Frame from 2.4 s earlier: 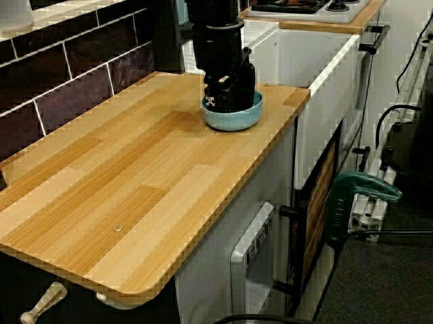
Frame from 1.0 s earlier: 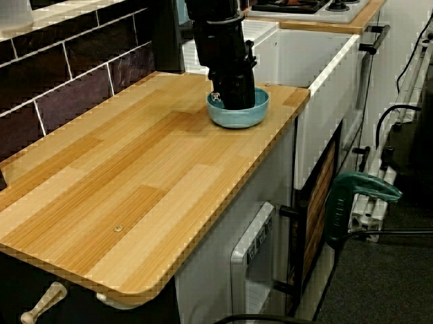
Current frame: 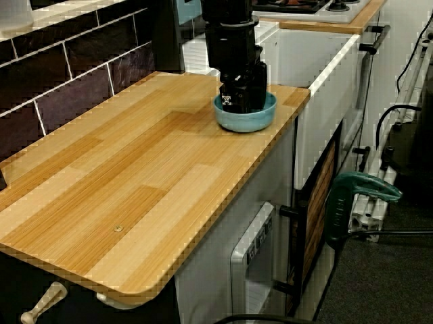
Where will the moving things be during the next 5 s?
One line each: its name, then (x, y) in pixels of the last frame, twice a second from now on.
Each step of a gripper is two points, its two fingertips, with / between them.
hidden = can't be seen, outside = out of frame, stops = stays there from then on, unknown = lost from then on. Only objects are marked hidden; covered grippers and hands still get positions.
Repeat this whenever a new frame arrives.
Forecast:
light blue bowl: (245, 111) (253, 106) (260, 101) (266, 101) (272, 102) (275, 103) (275, 103) (275, 103) (279, 81) (277, 55) (243, 35)
black robot gripper: (237, 124)/(256, 110) (236, 100)/(255, 83) (235, 76)/(254, 55) (238, 80)/(258, 60) (242, 84)/(262, 64) (248, 95)/(265, 77) (254, 111)/(268, 96) (261, 126)/(270, 116) (266, 105)/(274, 96) (262, 77)/(269, 67) (225, 55)/(232, 47)

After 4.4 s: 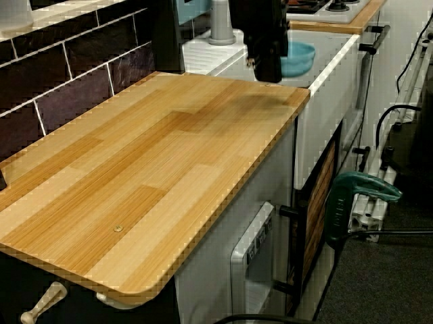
light blue bowl: (284, 59) (250, 39) (216, 19) (195, 29) (182, 59) (170, 89) (163, 121) (155, 136) (147, 140) (141, 142) (141, 142)
black robot gripper: (269, 81)/(277, 72) (232, 60)/(240, 51) (195, 38)/(203, 30) (173, 46)/(180, 38) (160, 72)/(168, 65) (150, 94)/(159, 86) (155, 96)/(167, 90) (157, 99)/(174, 92) (157, 104)/(179, 93) (157, 112)/(183, 97) (157, 132)/(181, 115)

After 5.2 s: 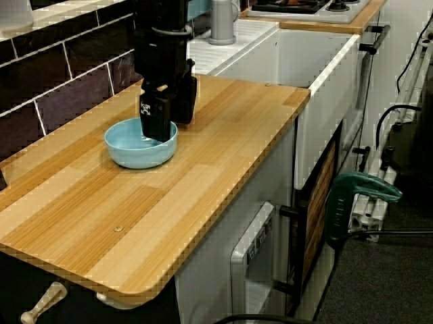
light blue bowl: (141, 142) (155, 126) (170, 109) (191, 88) (215, 65) (225, 67) (225, 87) (226, 90) (227, 93) stops
black robot gripper: (156, 140)/(181, 123) (170, 122)/(187, 110) (184, 105)/(193, 98) (204, 84)/(210, 79) (229, 62)/(235, 57) (237, 63)/(244, 57) (235, 79)/(244, 72) (230, 83)/(243, 72) (225, 87)/(242, 71) (220, 92)/(240, 74) (216, 104)/(231, 90)

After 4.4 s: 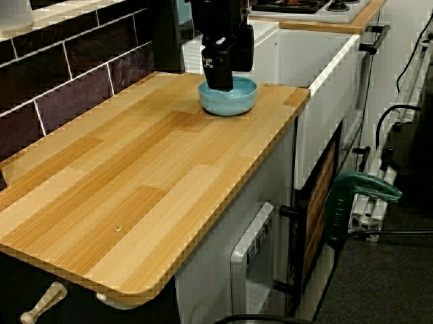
light blue bowl: (228, 96) (228, 96) (229, 95) (227, 86) (224, 71) (203, 93) (181, 116) (160, 138) (158, 146) (162, 150) (169, 140)
black robot gripper: (221, 90)/(242, 71) (217, 102)/(233, 87) (214, 114)/(224, 104) (211, 108)/(219, 100) (209, 91)/(216, 83) (190, 122)/(200, 103) (171, 153)/(184, 123) (151, 184)/(168, 143) (153, 188)/(171, 150) (160, 186)/(178, 153) (168, 167)/(186, 139)

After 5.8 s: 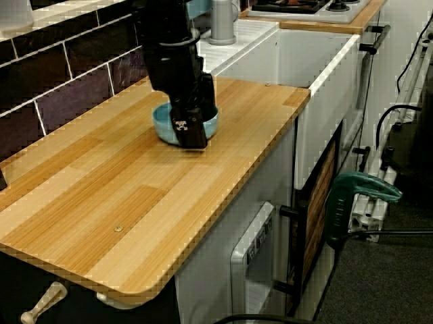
light blue bowl: (185, 123) (201, 110) (218, 97) (224, 92) (224, 92) (224, 92) (224, 92) (224, 92) (224, 92) (222, 94) (219, 97)
black robot gripper: (194, 147)/(207, 123) (209, 133)/(221, 110) (223, 119)/(236, 97) (226, 99)/(239, 78) (225, 86)/(239, 66) (225, 82)/(237, 67) (226, 83)/(234, 75) (227, 86)/(232, 83) (228, 97)/(232, 93) (222, 103)/(230, 96) (212, 107)/(226, 95)

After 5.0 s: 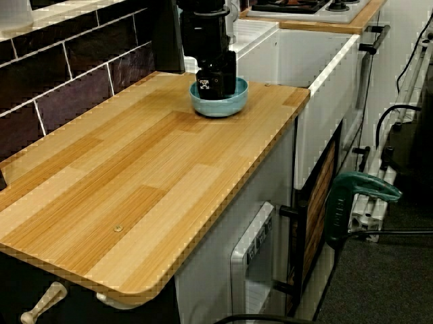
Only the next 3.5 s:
light blue bowl: (219, 97) (218, 85) (212, 80) (195, 72) (178, 65) (172, 73) (166, 81) (160, 89)
black robot gripper: (212, 107)/(226, 95) (210, 96)/(226, 84) (204, 91)/(220, 78) (186, 84)/(204, 71) (168, 77)/(187, 64) (163, 86)/(182, 72) (158, 96)/(176, 79) (153, 105)/(170, 86)

